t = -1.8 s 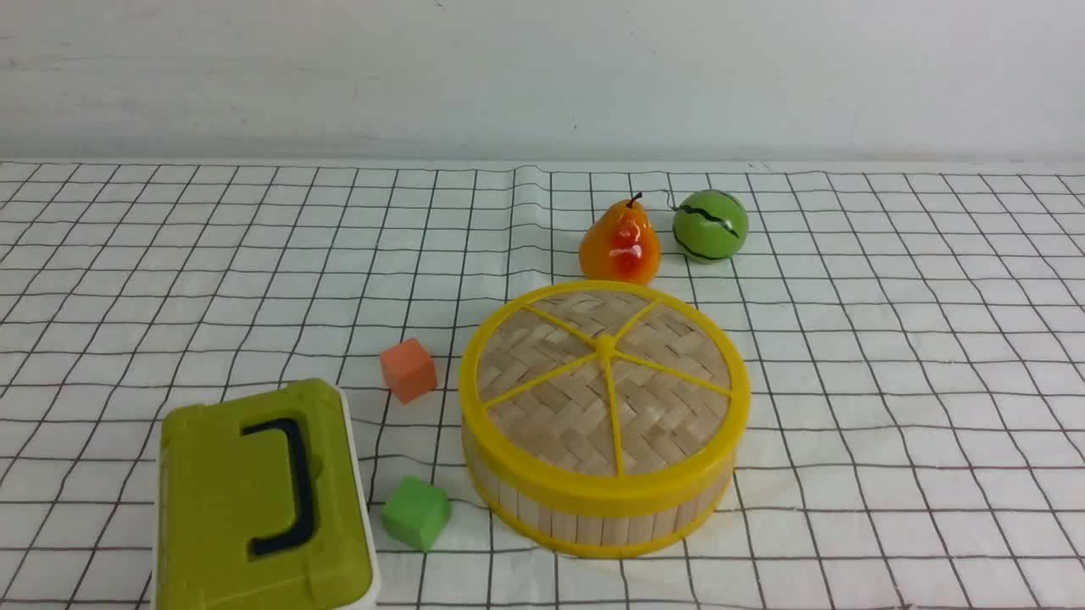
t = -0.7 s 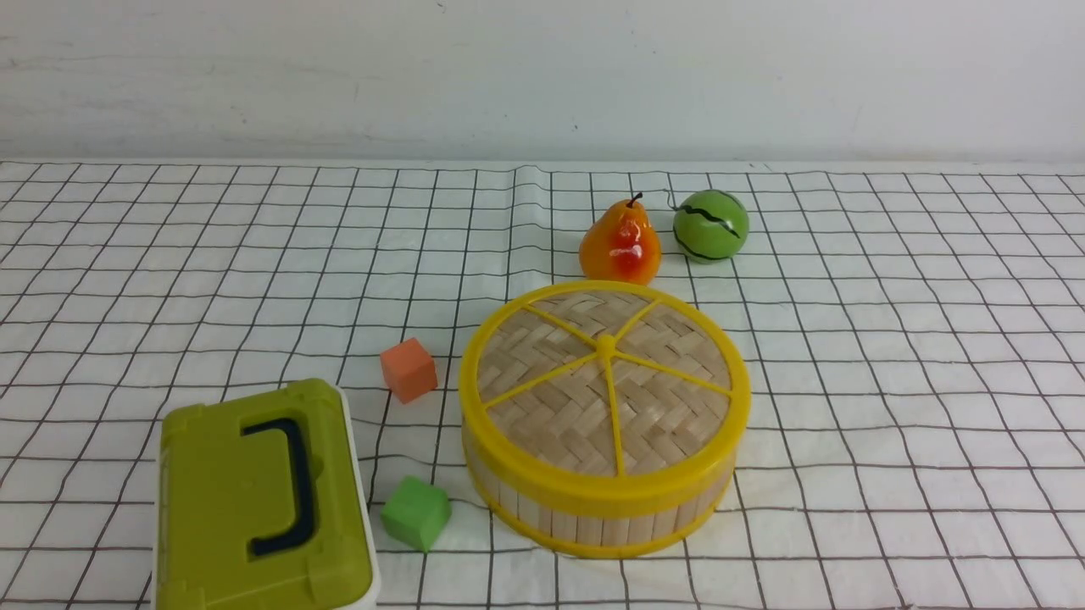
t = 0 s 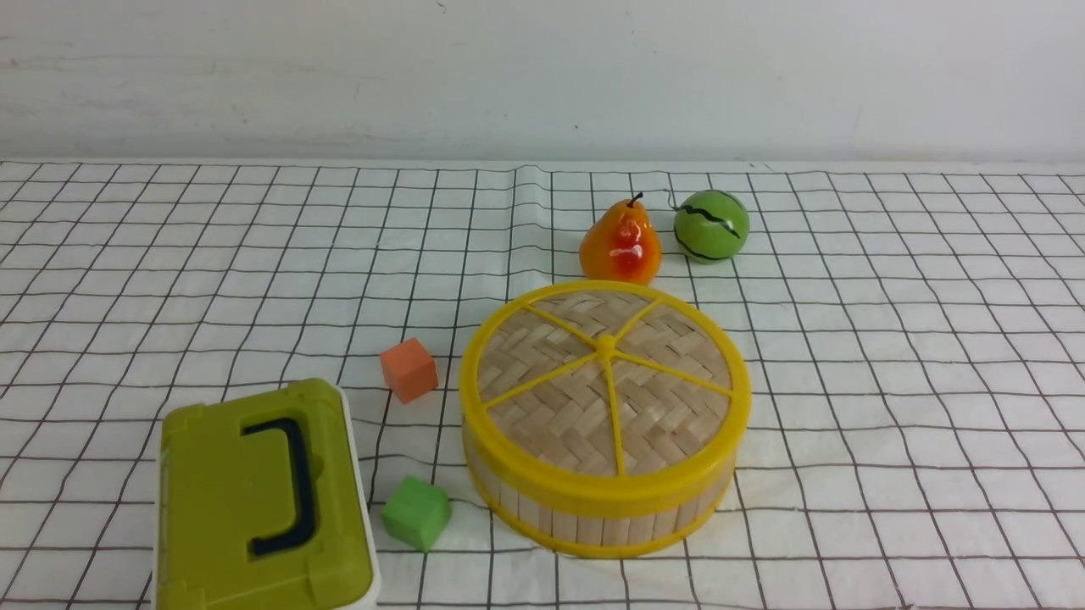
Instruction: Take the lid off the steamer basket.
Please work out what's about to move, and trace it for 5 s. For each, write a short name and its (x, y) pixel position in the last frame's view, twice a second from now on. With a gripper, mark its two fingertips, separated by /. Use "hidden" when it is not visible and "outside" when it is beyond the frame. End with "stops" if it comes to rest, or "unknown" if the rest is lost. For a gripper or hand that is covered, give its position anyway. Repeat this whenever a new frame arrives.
yellow-rimmed woven bamboo steamer lid: (605, 391) (605, 391) (605, 391) (605, 391) (605, 391) (605, 391) (602, 377) (671, 318) (857, 303) (965, 405) (931, 429)
robot's right gripper: outside outside outside (1036, 415)/(1038, 414) (765, 309)/(772, 304) (602, 331)/(642, 303) (601, 350)/(615, 339) (610, 250)/(622, 242) (927, 265)/(943, 258) (962, 366)/(978, 361) (916, 401)/(930, 398)

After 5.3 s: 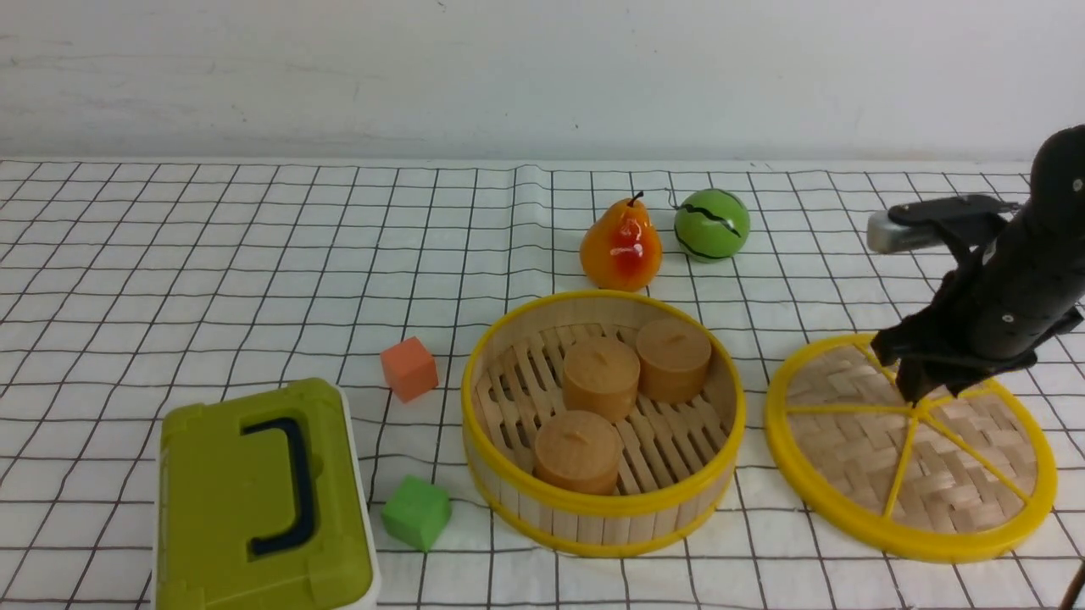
robot's right gripper: (905, 386)/(947, 379) (1077, 272)/outside outside outside outside outside stops

